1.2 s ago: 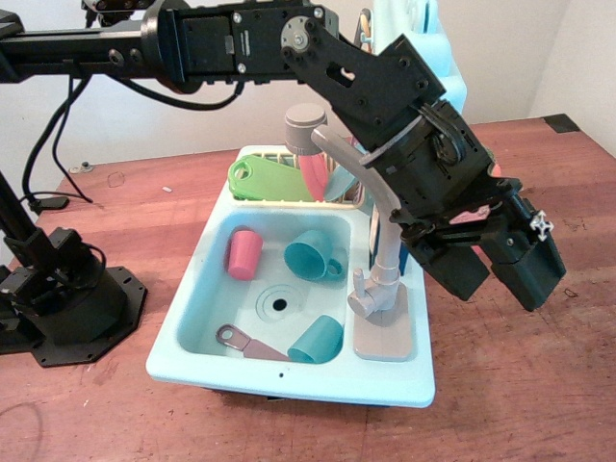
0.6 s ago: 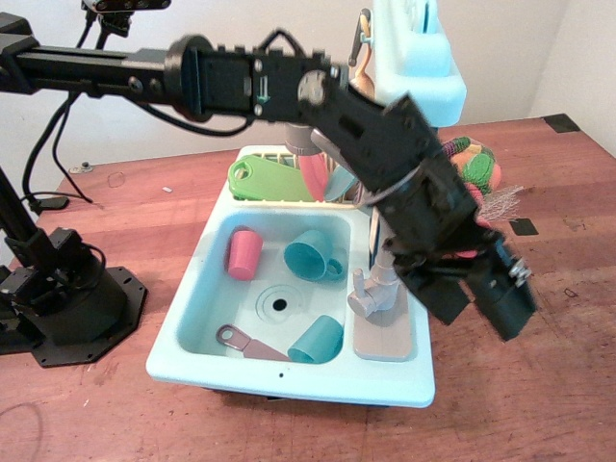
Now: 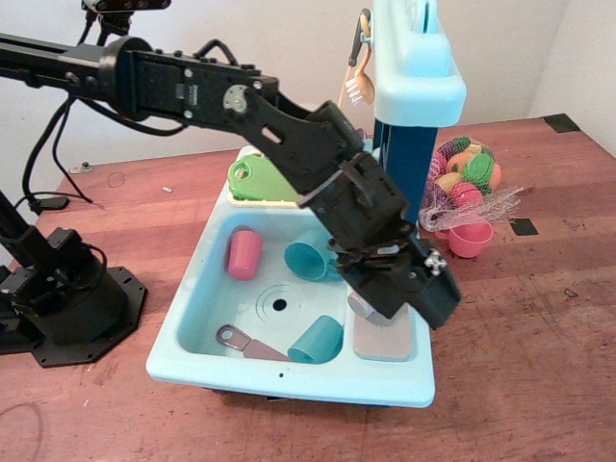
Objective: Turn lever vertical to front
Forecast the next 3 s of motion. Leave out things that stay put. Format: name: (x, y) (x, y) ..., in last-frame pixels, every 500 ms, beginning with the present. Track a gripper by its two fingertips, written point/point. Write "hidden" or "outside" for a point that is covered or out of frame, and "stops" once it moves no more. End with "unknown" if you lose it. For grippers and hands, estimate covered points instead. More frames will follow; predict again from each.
black robot gripper: (392, 314)/(439, 325) (381, 308)/(423, 315) (376, 309)/(416, 317) (344, 305)/(377, 312) (312, 308)/(342, 316) (317, 312)/(346, 317) (317, 304)/(346, 305)

